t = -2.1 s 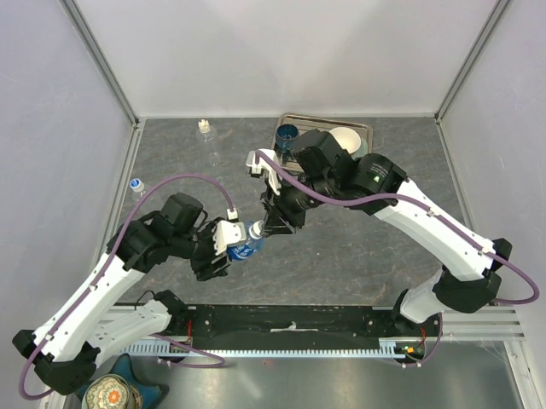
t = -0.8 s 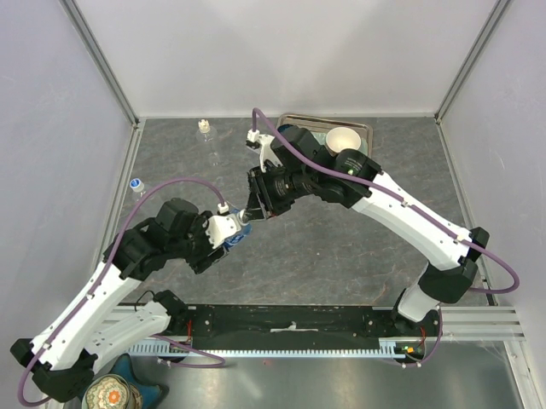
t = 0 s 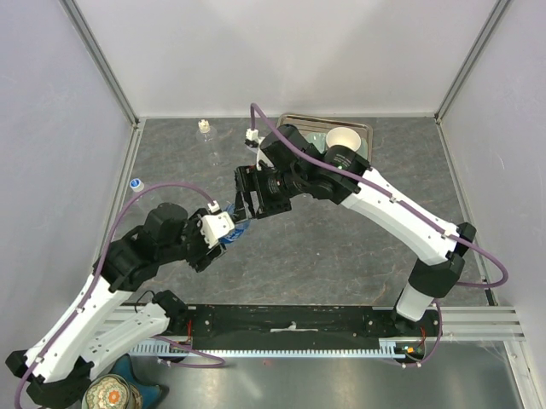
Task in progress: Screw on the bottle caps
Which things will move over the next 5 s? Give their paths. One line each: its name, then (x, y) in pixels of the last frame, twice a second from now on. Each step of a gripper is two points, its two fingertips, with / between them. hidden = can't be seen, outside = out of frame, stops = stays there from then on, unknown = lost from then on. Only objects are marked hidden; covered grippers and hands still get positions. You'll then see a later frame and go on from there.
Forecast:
clear bottle with blue label: (225, 236) (232, 228) (243, 219) (249, 219) (252, 237) (258, 244) (259, 241) (257, 239) (256, 239) stops
white bottle cap: (240, 213) hidden hidden (270, 279) (280, 273) (290, 267) (283, 273) hidden hidden hidden hidden
robot's left gripper: (212, 233)/(223, 253) (223, 218)/(235, 238) (241, 222)/(251, 240) (243, 221)/(254, 239) (234, 245)/(242, 261) (239, 244)/(246, 260) (237, 236)/(247, 258) (267, 253)/(269, 262) (270, 265)/(270, 269) (273, 257)/(274, 260) (279, 258)/(280, 261)
robot's right gripper: (231, 222)/(257, 217) (229, 208)/(258, 198) (239, 216)/(250, 184) (275, 189)/(298, 161) (317, 252)/(327, 246) (310, 250)/(324, 244) (312, 257)/(327, 252) (322, 248)/(334, 246) (328, 245)/(338, 243) stops

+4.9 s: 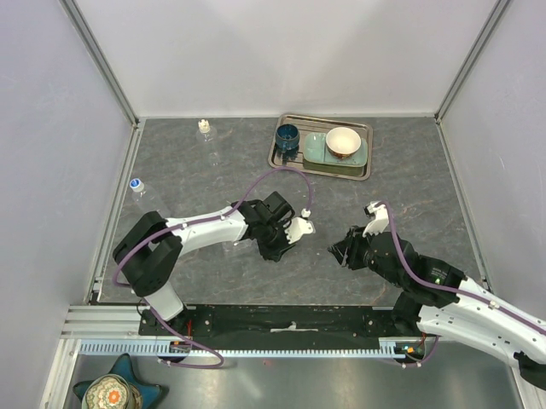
white bottle cap: hidden (278, 253) (278, 253) (278, 253) (278, 253) (278, 253) (280, 254) (287, 243) (305, 187) (299, 189) (298, 193)
robot's left gripper: (277, 257)/(278, 260) (281, 242)/(282, 246) (272, 254)/(273, 257) (270, 255)/(271, 257) (272, 244)/(276, 250) (274, 247)/(277, 253) (278, 252)/(278, 252) (296, 238)/(296, 238) (307, 184)/(307, 184) (302, 187)/(302, 187) (300, 192)/(300, 192)
robot's right gripper: (329, 247)/(337, 246) (329, 247)/(337, 246) (329, 246)/(338, 245) (329, 247)/(338, 245) (329, 249)/(338, 247) (329, 250)/(338, 248) (330, 250)/(337, 249) (316, 237)/(338, 227) (298, 200)/(312, 182) (298, 205)/(310, 186) (295, 201)/(306, 183)

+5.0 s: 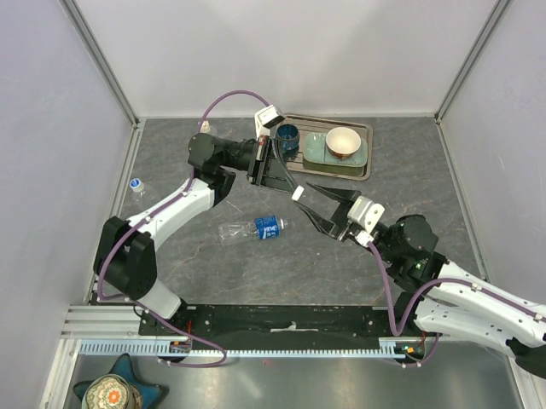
clear bottle with blue label: (251, 230) (251, 230) (251, 230) (251, 230) (251, 230) (251, 230) (252, 228) (243, 213) (224, 212) (219, 220) (225, 225)
white bottle cap: (298, 193) (311, 196) (324, 200) (332, 204) (330, 206) (329, 208) (329, 205) (310, 205) (285, 209) (279, 208) (274, 210)
robot's left gripper: (300, 192)/(300, 192) (300, 192)/(300, 192) (298, 150)/(304, 161) (240, 208)/(250, 234) (237, 219)/(241, 245) (236, 224)/(238, 248) (238, 227)/(240, 243) (221, 173)/(228, 196) (211, 204)/(218, 227) (213, 215)/(217, 239) (218, 221)/(220, 245)
robot's right gripper: (295, 201)/(306, 183) (291, 197)/(298, 186) (309, 203)/(315, 191) (321, 209)/(328, 197) (322, 211)/(328, 199) (321, 212)/(327, 201) (320, 209)/(327, 198) (299, 213)/(303, 200) (283, 216)/(284, 202) (279, 213)/(280, 200) (274, 217)/(274, 204)

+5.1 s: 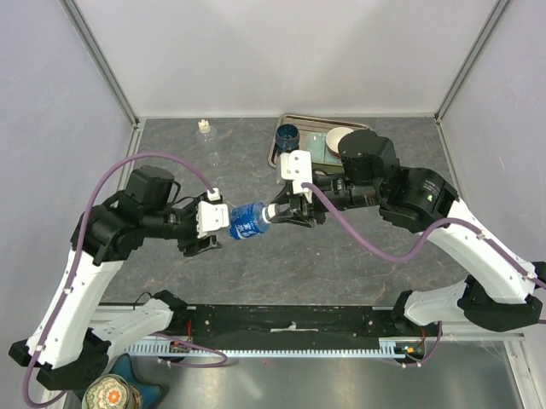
clear bottle with blue label: (227, 226) (229, 227) (231, 227) (233, 228) (230, 224) (227, 229) (224, 229) (222, 221) (224, 214) (235, 212) (241, 207)
white bottle cap: (272, 211) (274, 214) (275, 216) (277, 218) (273, 208) (272, 216) (267, 220) (259, 211) (254, 201) (257, 193) hidden
robot's left gripper: (220, 222)/(222, 245) (221, 223)/(222, 247) (222, 225)/(223, 249) (223, 224)/(225, 247) (220, 219)/(225, 242) (219, 228)/(222, 251) (211, 223)/(214, 247) (206, 208)/(213, 231) (209, 206)/(218, 227) (225, 211)/(236, 230) (236, 205)/(248, 223)
robot's right gripper: (272, 218)/(272, 205) (275, 222)/(274, 209) (276, 224)/(275, 211) (277, 225)/(277, 213) (271, 210)/(274, 199) (269, 227)/(269, 215) (264, 233)/(265, 224) (253, 214)/(256, 207) (249, 203)/(254, 200) (254, 195)/(261, 193) (244, 193)/(262, 188)

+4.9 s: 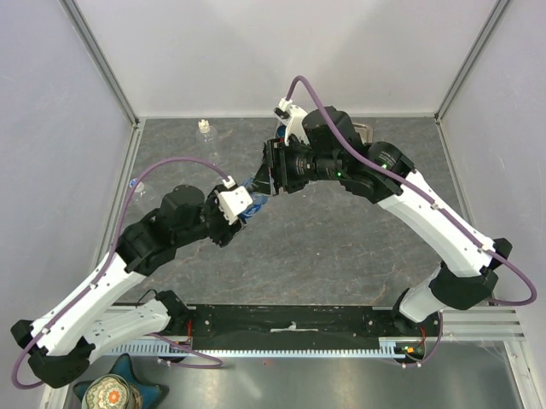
clear bottle with blue label: (241, 207) (241, 203) (242, 197) (239, 197) (245, 200) (250, 225) (250, 232) (251, 231) (252, 230) (253, 224) (251, 205)
white bottle cap: hidden hidden hidden (246, 168) (248, 172) (248, 197) (247, 204) (247, 202) (248, 200) (249, 193) (248, 175)
robot's left gripper: (234, 207)/(246, 225) (241, 199)/(253, 218) (243, 193)/(256, 212) (236, 198)/(250, 215) (246, 207)/(258, 224) (269, 238)/(265, 261) (271, 241)/(263, 265) (272, 239)/(265, 262) (272, 237)/(265, 261) (272, 236)/(266, 259) (264, 211)/(268, 231)
robot's right gripper: (248, 191)/(264, 186) (236, 190)/(259, 181) (229, 182)/(256, 169) (242, 181)/(266, 163) (271, 193)/(291, 163) (269, 202)/(262, 152) (256, 213)/(235, 175) (249, 214)/(231, 187) (244, 213)/(232, 195) (241, 209)/(233, 197) (240, 185)/(239, 171)

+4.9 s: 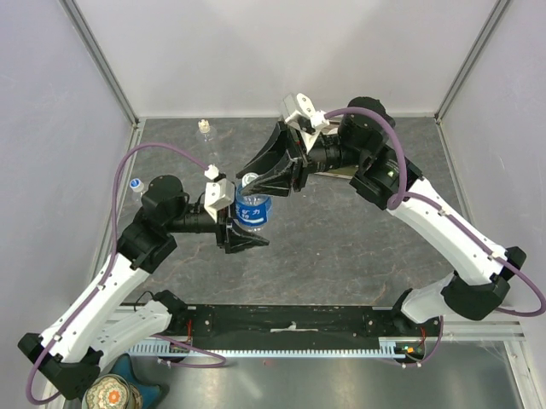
clear bottle with blue label: (253, 210) (245, 184) (233, 174) (233, 172) (245, 211) (249, 222) (250, 220) (249, 211) (243, 183) (239, 182) (242, 187)
white bottle cap: (250, 180) (242, 155) (230, 143) (228, 145) (240, 183) (243, 193) (244, 190) (243, 180) (239, 153) hidden (236, 158)
robot's left gripper: (267, 217)/(268, 239) (246, 196)/(258, 212) (235, 185)/(250, 199) (243, 177)/(256, 194) (268, 227)/(264, 250) (270, 232)/(264, 255) (270, 231)/(264, 254) (268, 217)/(268, 239) (248, 196)/(259, 212) (240, 186)/(253, 202) (260, 205)/(265, 225)
robot's right gripper: (241, 192)/(237, 179) (230, 159)/(237, 151) (218, 147)/(235, 139) (239, 159)/(260, 134) (256, 189)/(242, 153) (242, 202)/(228, 184) (240, 204)/(231, 192) (238, 188)/(235, 177) (230, 157)/(239, 150) (215, 152)/(240, 143) (245, 174)/(252, 142)

